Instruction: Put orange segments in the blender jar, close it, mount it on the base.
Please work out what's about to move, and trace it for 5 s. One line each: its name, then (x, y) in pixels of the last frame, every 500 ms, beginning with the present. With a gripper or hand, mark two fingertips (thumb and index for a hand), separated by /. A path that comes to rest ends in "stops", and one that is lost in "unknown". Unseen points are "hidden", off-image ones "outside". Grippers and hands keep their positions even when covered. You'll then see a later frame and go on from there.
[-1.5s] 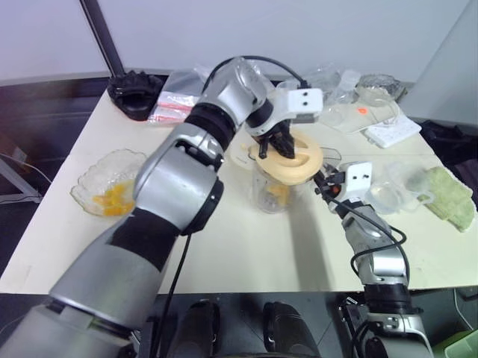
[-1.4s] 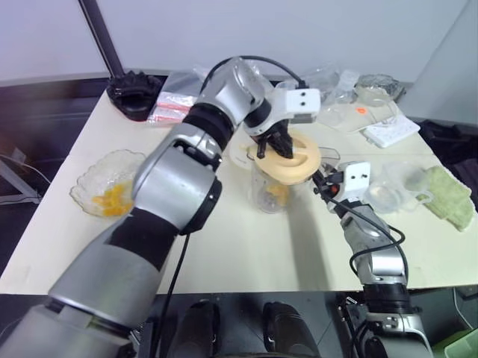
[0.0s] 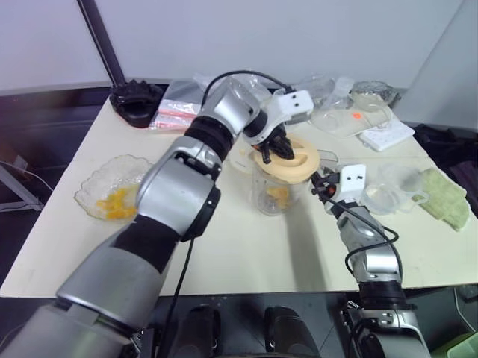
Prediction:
peach blender lid: (287, 159) (280, 157) (279, 157) (284, 155) (308, 124) (331, 29) (284, 5) (261, 10) (261, 14) (257, 16) (254, 16)
clear blender jar: (282, 180) (277, 178) (276, 177) (280, 176) (302, 151) (322, 73) (279, 55) (257, 55) (256, 61) (252, 62) (249, 62)
left gripper: (293, 158)/(288, 150) (292, 154)/(284, 142) (284, 126)/(274, 101) (261, 96)/(245, 66) (229, 169)/(212, 145) (223, 155)/(202, 135) (202, 144)/(179, 124) (194, 146)/(169, 126) (194, 146)/(168, 127) stops
right gripper: (309, 172)/(319, 166) (307, 169)/(317, 163) (306, 169)/(316, 160) (311, 167)/(321, 160) (335, 141)/(345, 135) (361, 63)/(373, 53) (315, 39)/(326, 33) (292, 41)/(303, 36) (289, 49)/(300, 43) (286, 50)/(297, 44) (285, 47)/(295, 42)
human hand: outside outside (415, 102)/(412, 110) outside outside (443, 82)/(440, 91) outside outside outside outside outside

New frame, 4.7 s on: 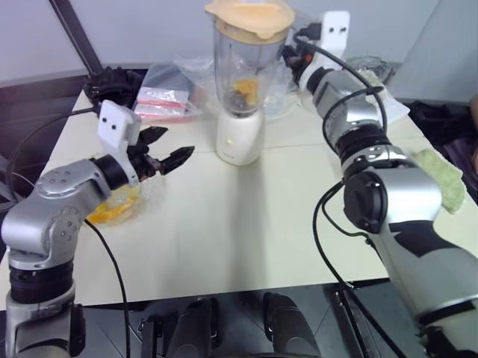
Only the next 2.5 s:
peach blender lid: (252, 17) (254, 16) (253, 18) (252, 26) (249, 33) (246, 35)
clear blender jar: (248, 63) (250, 62) (250, 63) (251, 67) (248, 71) (245, 73)
right gripper: (282, 50)/(294, 44) (286, 46)/(297, 40) (285, 47)/(295, 42) (285, 52)/(295, 46) (281, 60)/(292, 54) (279, 63)/(289, 57)

